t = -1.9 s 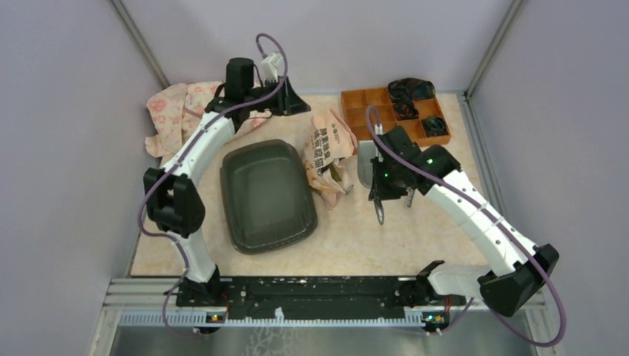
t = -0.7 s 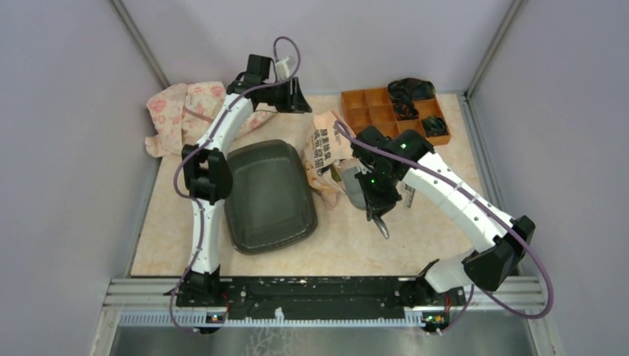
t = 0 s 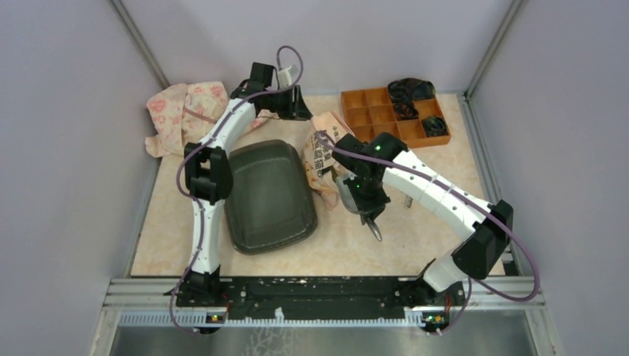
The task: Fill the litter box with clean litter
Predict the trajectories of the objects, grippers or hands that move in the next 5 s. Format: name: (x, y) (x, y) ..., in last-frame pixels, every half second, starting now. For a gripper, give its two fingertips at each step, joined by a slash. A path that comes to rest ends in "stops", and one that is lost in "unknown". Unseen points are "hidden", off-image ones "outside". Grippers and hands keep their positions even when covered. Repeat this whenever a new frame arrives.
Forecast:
metal scoop: (356, 201) (345, 203) (334, 206) (327, 195) (332, 193) (334, 192) (334, 191) (333, 189) (333, 188) (335, 176) (331, 161)
robot's right gripper: (367, 221)/(370, 220) (358, 228)/(360, 227) (347, 223)/(350, 221) (341, 211)/(343, 210) (338, 210)/(341, 210) (332, 185)/(335, 186) (339, 209)/(341, 210) (333, 196)/(335, 197) (334, 195)/(336, 196) (333, 182)/(335, 183) (333, 173)/(335, 174)

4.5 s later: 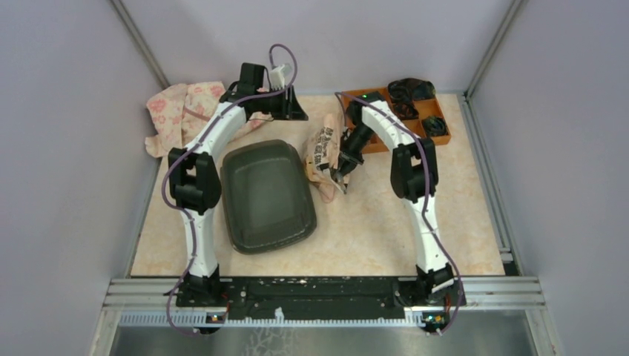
metal scoop: (335, 175) (331, 160) (327, 147) (333, 136) (339, 143) (346, 159) (349, 167) (352, 175) (344, 180) (314, 177) (284, 174)
pink printed litter bag: (325, 156) (321, 146) (317, 136) (321, 129) (322, 127) (324, 129) (325, 127) stops
robot's left gripper: (302, 118)/(308, 118) (301, 122)/(306, 122) (302, 128)/(308, 128) (303, 127)/(309, 127) (309, 127)/(316, 128) (310, 124)/(317, 125) (310, 127)/(316, 128) (308, 125)/(315, 126) (274, 120)/(282, 120) (244, 127)/(253, 125) (230, 136)/(238, 133)
robot's right gripper: (333, 181)/(335, 182) (333, 173)/(335, 173) (326, 156)/(328, 156) (335, 146)/(337, 146) (348, 147)/(350, 147) (357, 166)/(359, 166) (367, 167)/(369, 167) (378, 182)/(380, 181) (351, 196)/(353, 195) (315, 192)/(317, 190) (302, 184)/(303, 182)

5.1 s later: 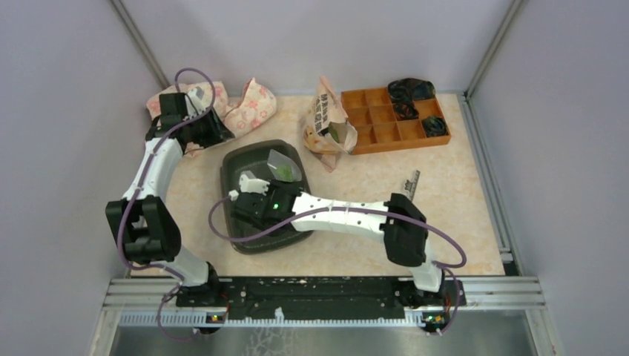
metal scoop: (280, 175) (280, 175) (280, 174) (280, 177) (280, 183) (277, 189) (300, 173) (337, 143) (358, 138) (354, 136) (347, 138)
robot's left gripper: (227, 139)/(234, 135) (224, 141)/(232, 137) (223, 142)/(230, 138) (225, 139)/(231, 136) (226, 139)/(232, 135) (227, 138)/(233, 135) (228, 138)/(234, 135) (258, 122)/(265, 121) (289, 120)/(295, 120) (305, 102)/(313, 101) (298, 92)/(307, 91)
robot's right gripper: (300, 184)/(301, 182) (300, 182)/(299, 180) (293, 175)/(292, 174) (294, 178)/(293, 176) (294, 183)/(293, 181) (292, 186)/(291, 184) (300, 192)/(300, 189) (345, 143)/(347, 141) (372, 157)/(374, 155) (366, 156)/(368, 155) (355, 153)/(357, 152)

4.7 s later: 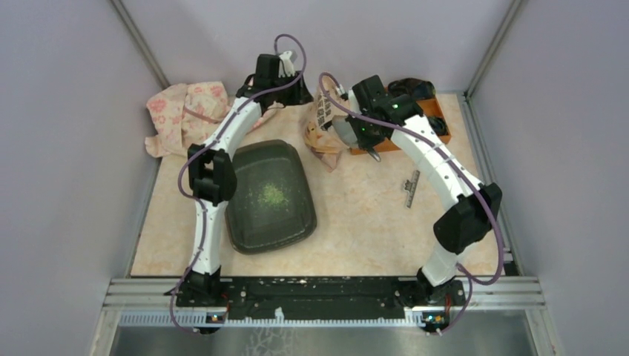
metal scoop: (352, 136) (343, 139) (335, 142) (330, 141) (330, 141) (336, 144) (353, 155) (369, 162) (376, 151) stops
robot's left gripper: (303, 99)/(312, 99) (296, 92)/(306, 91) (297, 102)/(306, 101) (292, 93)/(301, 92) (293, 102)/(301, 100) (301, 110)/(308, 108) (282, 73)/(291, 73) (306, 148)/(327, 151) (341, 209)/(341, 209) (324, 202)/(324, 202) (307, 197)/(307, 197)
robot's right gripper: (363, 147)/(365, 145) (351, 153)/(353, 152) (346, 158)/(348, 157) (336, 145)/(338, 145) (334, 150)/(337, 150) (344, 158)/(346, 157) (354, 167)/(356, 166) (379, 172)/(381, 171) (383, 169)/(386, 169) (381, 170)/(383, 170) (377, 174)/(380, 173)

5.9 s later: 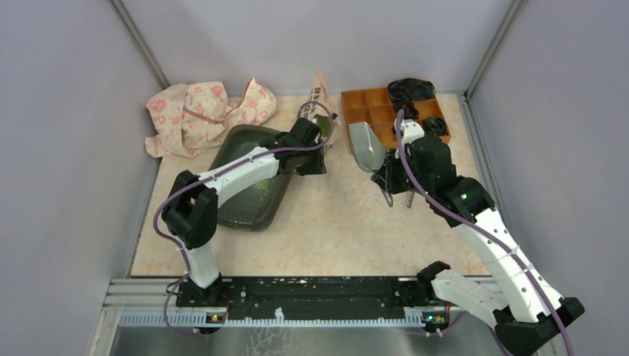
metal scoop: (370, 157) (372, 158) (374, 159) (375, 158) (380, 157) (384, 177) (382, 195) (374, 202) (362, 193) (355, 189) (354, 191)
pink printed litter bag: (317, 118) (317, 118) (318, 119) (321, 122) (335, 142) (344, 164) (344, 171) stops
robot's left gripper: (316, 171)/(324, 170) (310, 124)/(329, 125) (307, 122)/(318, 123) (318, 120)/(318, 120) (331, 122)/(331, 122) (348, 168)/(348, 168) (342, 171)/(343, 171) (341, 174)/(341, 174) (338, 175)/(338, 175) (335, 174)/(345, 178) (310, 106)/(325, 107)
robot's right gripper: (376, 175)/(378, 175) (380, 177)/(382, 176) (381, 177)/(384, 176) (382, 178)/(385, 177) (390, 171)/(393, 170) (394, 194)/(397, 193) (397, 215)/(399, 215) (385, 218)/(387, 217) (371, 201)/(374, 201) (358, 198)/(360, 198) (359, 198)/(361, 198)

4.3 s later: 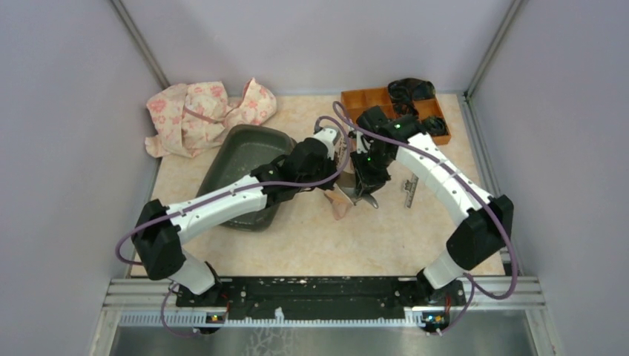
metal scoop: (355, 189) (355, 189) (354, 195) (352, 199) (352, 196) (353, 189) (359, 177) (366, 166) (370, 175) (374, 185) (379, 186)
pink printed litter bag: (343, 174) (341, 175) (341, 176) (341, 176) (343, 176) (345, 172) (348, 168) (352, 161) stops
robot's left gripper: (340, 176)/(340, 176) (305, 137)/(325, 141) (332, 146)/(342, 147) (340, 146)/(350, 148) (340, 149)/(349, 151) (340, 151)/(349, 152) (337, 155)/(346, 156) (333, 151)/(343, 153) (330, 148)/(339, 150) (326, 149)/(336, 151) (323, 150)/(333, 153)
robot's right gripper: (359, 196)/(362, 196) (359, 197)/(361, 197) (358, 204)/(361, 204) (355, 208)/(358, 209) (348, 201)/(350, 202) (353, 191)/(355, 192) (359, 180)/(361, 181) (369, 161)/(371, 161) (380, 178)/(382, 178) (381, 193)/(383, 192) (383, 191)/(386, 191)

